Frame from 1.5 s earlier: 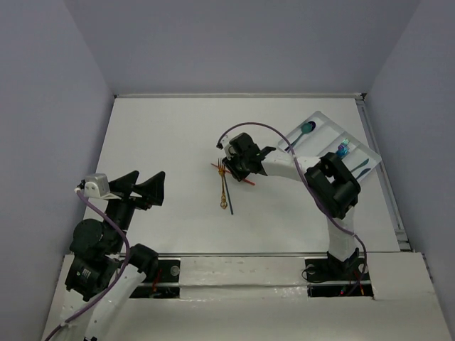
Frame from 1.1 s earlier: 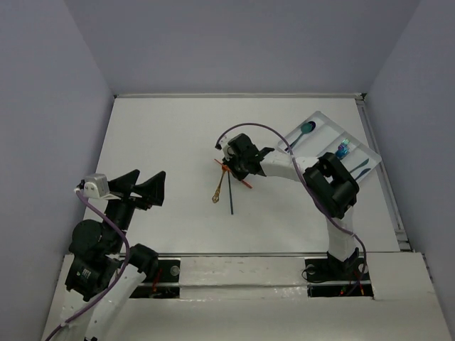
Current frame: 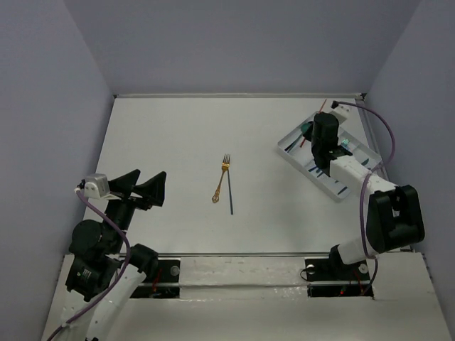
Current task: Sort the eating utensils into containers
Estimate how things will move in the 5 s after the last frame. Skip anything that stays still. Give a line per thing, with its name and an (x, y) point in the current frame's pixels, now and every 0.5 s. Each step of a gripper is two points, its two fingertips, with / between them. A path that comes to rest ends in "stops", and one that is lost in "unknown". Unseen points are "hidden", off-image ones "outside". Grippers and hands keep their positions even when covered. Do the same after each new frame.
orange chopstick: (314, 123) (322, 132) (314, 139) (311, 142) (311, 142) (311, 142) (311, 142) (311, 142) (311, 142) hidden (311, 142)
dark blue chopstick: (230, 192) (230, 192) (230, 192) (230, 192) (230, 192) (230, 192) (232, 191) (241, 189) (267, 164) (305, 142) (321, 140)
right gripper: (304, 135)/(307, 136) (313, 136)/(316, 139) (309, 136)/(315, 144) (283, 132)/(285, 142) (229, 189)/(230, 175) (224, 192)/(234, 190) (230, 192)/(233, 190) (239, 193)/(242, 191) (265, 175)/(268, 175) (301, 149)/(304, 151) (317, 143)/(320, 145)

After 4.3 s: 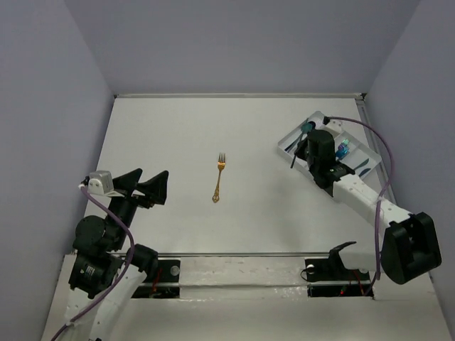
dark blue chopstick: (299, 143) (314, 141) (320, 142) (315, 147) stops
gold fork: (219, 178) (219, 178) (219, 178) (219, 178) (219, 178) (219, 178) (238, 169) (261, 158) (317, 143) (336, 148) (330, 155)
right gripper: (295, 152)/(298, 153) (311, 145)/(313, 147) (318, 140)/(323, 145) (296, 139)/(306, 148) (246, 148)/(258, 165) (210, 163)/(218, 186) (230, 162)/(237, 177) (257, 160)/(261, 166) (310, 148)/(313, 150) (330, 148)/(333, 151) (330, 144)/(336, 153)

